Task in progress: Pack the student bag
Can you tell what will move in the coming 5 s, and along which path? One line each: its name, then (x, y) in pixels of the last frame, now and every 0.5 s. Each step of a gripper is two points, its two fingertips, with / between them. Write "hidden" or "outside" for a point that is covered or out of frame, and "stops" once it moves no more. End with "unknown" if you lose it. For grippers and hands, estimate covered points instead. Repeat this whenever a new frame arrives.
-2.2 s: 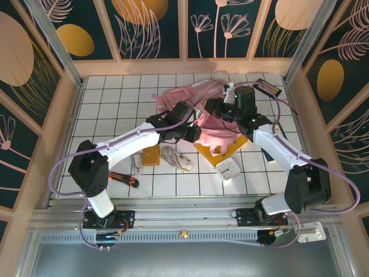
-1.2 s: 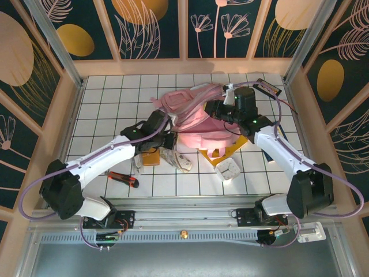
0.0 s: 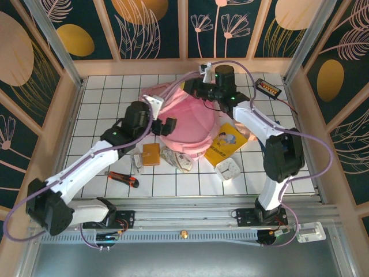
pink backpack: (183, 117) (178, 112) (179, 109) (181, 107) (182, 107) (183, 106) (183, 106) (185, 105) (188, 104) stops
yellow book: (223, 144) (223, 144) (222, 144) (222, 144) (222, 144) (221, 144) (220, 144) (221, 142) (227, 138) (220, 133) (212, 128)
robot's left gripper: (152, 109)/(172, 118) (148, 100)/(167, 110) (167, 104)/(168, 104) (176, 113)/(176, 113) (180, 118)/(180, 118) (183, 121)/(183, 121) (183, 121)/(183, 121) (184, 111)/(184, 111) (184, 97)/(184, 97) (186, 96)/(186, 96) (190, 94)/(190, 94)
robot's right gripper: (181, 87)/(181, 87) (175, 89)/(175, 89) (196, 106)/(204, 110) (234, 145)/(243, 154) (232, 145)/(238, 151) (230, 142)/(233, 146) (226, 142)/(229, 145) (226, 141)/(226, 141) (234, 128)/(234, 128) (233, 119)/(233, 119) (230, 113)/(230, 113)

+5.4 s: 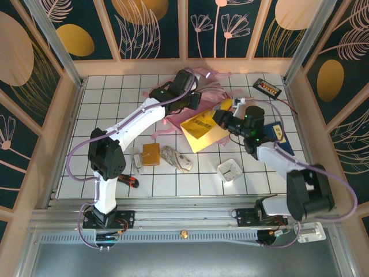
yellow book: (206, 125) (199, 120) (194, 117) (193, 116) (192, 115) (193, 115) (193, 115) (193, 115) hidden hidden hidden
dark blue book: (276, 141) hidden (276, 141) (276, 141) (276, 141) (275, 141) (274, 141) (271, 140) (265, 137) (265, 137) (253, 135)
peach cloth pouch: (248, 115) (248, 115) (248, 115) (248, 115) (248, 116) (248, 117) (248, 117) (247, 116) (243, 114) (243, 112) (242, 105)
robot's left gripper: (195, 98)/(195, 98) (197, 103)/(197, 103) (198, 105)/(198, 105) (191, 101)/(191, 101) (189, 102)/(189, 102) (193, 112)/(193, 112) (195, 115)/(195, 115) (196, 116)/(196, 116) (198, 120)/(198, 120) stops
robot's right gripper: (211, 114)/(211, 114) (204, 113)/(204, 113) (192, 101)/(193, 103) (191, 107)/(202, 115) (199, 118)/(215, 125) (279, 129)/(291, 145) (286, 133)/(297, 150) (276, 132)/(287, 147) (250, 135)/(261, 150) (271, 128)/(282, 142) (245, 132)/(257, 145)

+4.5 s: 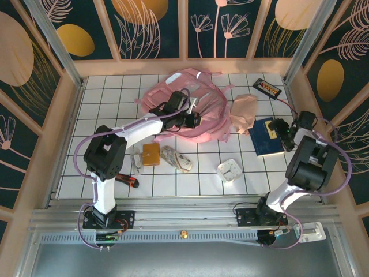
dark blue book: (266, 137) (253, 135) (247, 134) (247, 134) (244, 132) (241, 130) (239, 128) (234, 126) (221, 124) (207, 121) (196, 118)
peach cloth pouch: (243, 113) (242, 105) (242, 103) (242, 103) (241, 101) (240, 99) (239, 97) stops
robot's left gripper: (199, 120)/(199, 120) (198, 122)/(198, 122) (199, 122)/(199, 122) (199, 123)/(199, 123) (198, 124)/(198, 124) (198, 124)/(198, 124) (196, 125)/(196, 125) (194, 112)/(194, 112) (193, 103)/(193, 103) (192, 93)/(192, 93) (193, 97)/(193, 97)
robot's right gripper: (271, 127)/(282, 142) (247, 131)/(259, 144) (251, 133)/(260, 146) (250, 128)/(258, 137) (247, 130)/(252, 137) (242, 129)/(244, 132) (238, 123)/(241, 126) (241, 125)/(241, 125) (241, 116)/(241, 116) (214, 110)/(214, 110) (197, 112)/(197, 112)

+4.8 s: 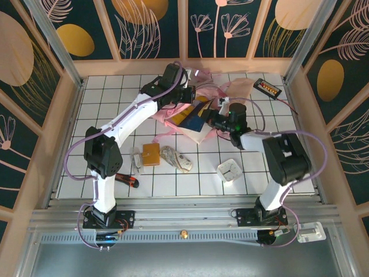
pink backpack: (189, 104) (190, 104) (190, 104) (188, 104) (187, 104) (185, 103) (183, 103) (177, 102) (170, 102) stops
dark blue book: (198, 120) (193, 115) (192, 114) (197, 117) hidden hidden hidden hidden hidden hidden hidden
robot's left gripper: (193, 94)/(193, 94) (192, 98)/(193, 98) (193, 99)/(193, 99) (192, 100)/(192, 100) (170, 101)/(188, 101) (142, 117)/(154, 107) (149, 119)/(155, 112) (152, 118)/(152, 118) (145, 124)/(145, 124) (145, 128)/(145, 128) (145, 122)/(145, 122)
robot's right gripper: (199, 114)/(199, 114) (192, 104)/(192, 104) (184, 99)/(189, 105) (198, 118)/(209, 124) (213, 125)/(225, 132) (207, 127)/(219, 135) (206, 127)/(218, 135) (205, 128)/(217, 136) (202, 117)/(211, 123) (186, 127)/(200, 127) (163, 141)/(174, 138)

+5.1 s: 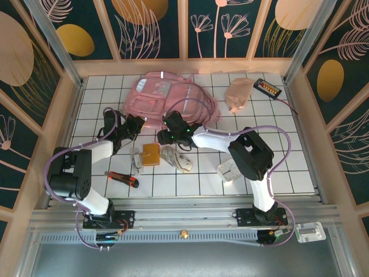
robot's left gripper: (145, 121)/(145, 121) (148, 117)/(148, 117) (149, 119)/(149, 119) (145, 119)/(145, 119) (146, 118)/(146, 118) (146, 115)/(146, 115) (146, 114)/(146, 114) (146, 114)/(146, 114) (146, 110)/(146, 110) stops
robot's right gripper: (162, 138)/(172, 135) (163, 131)/(170, 129) (176, 135)/(176, 135) (186, 136)/(187, 136) (171, 139)/(180, 137) (171, 129)/(181, 127) (176, 128)/(187, 127) (175, 128)/(187, 127) (173, 125)/(186, 125) (178, 120)/(190, 123) (181, 124)/(192, 126)

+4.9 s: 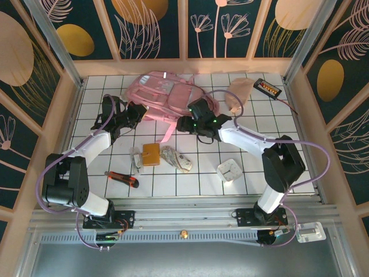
pink backpack: (171, 99) (170, 99) (170, 100) (170, 100) (170, 100) (170, 100) (170, 100) (167, 102) (165, 104) stops
robot's left gripper: (147, 110)/(147, 110) (147, 110)/(147, 110) (147, 110)/(147, 110) (146, 110)/(146, 110) (146, 109)/(146, 109) (146, 110)/(146, 110) (146, 110)/(146, 110) (143, 111)/(143, 111) (137, 122)/(145, 110) (164, 140)/(171, 128) (169, 132)/(170, 131)
robot's right gripper: (181, 125)/(193, 128) (187, 116)/(193, 120) (183, 122)/(187, 125) (179, 134)/(186, 137) (175, 126)/(182, 128) (176, 129)/(180, 130) (178, 129)/(178, 129) (195, 130)/(196, 130) (183, 136)/(183, 136) (177, 140)/(177, 140) (178, 138)/(178, 138)

